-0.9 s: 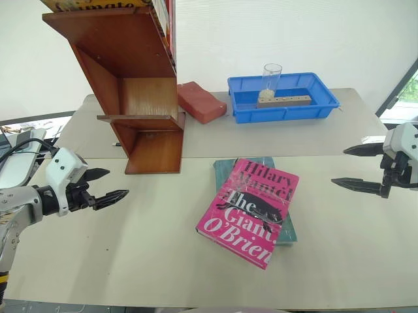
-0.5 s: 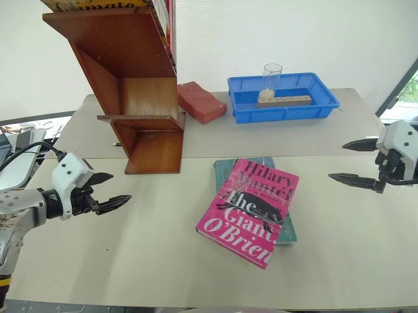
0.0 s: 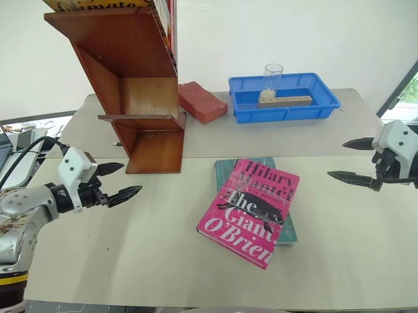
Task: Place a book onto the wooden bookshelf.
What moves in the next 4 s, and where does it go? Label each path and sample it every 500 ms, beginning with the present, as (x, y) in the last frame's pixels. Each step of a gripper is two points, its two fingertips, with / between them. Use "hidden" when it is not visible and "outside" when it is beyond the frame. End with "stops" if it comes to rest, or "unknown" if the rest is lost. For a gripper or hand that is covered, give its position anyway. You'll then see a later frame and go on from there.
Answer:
pink hardcover book: (250, 209) (250, 209) (244, 209) (230, 213) (210, 190) (183, 150) (156, 111) (147, 104) (144, 105)
left gripper: (124, 165)/(142, 186) (194, 188)/(189, 190) (215, 197)/(209, 201) (216, 201)/(213, 206) (201, 178)/(198, 185) (177, 140)/(175, 149) (154, 102)/(152, 114) (137, 87)/(142, 116) (110, 70)/(125, 114)
right gripper: (342, 145)/(327, 172) (324, 185)/(321, 190) (289, 189)/(288, 192) (266, 189)/(266, 191) (266, 170)/(266, 172) (273, 138)/(273, 141) (280, 107)/(280, 110) (282, 100)/(282, 103) (285, 100)/(285, 103)

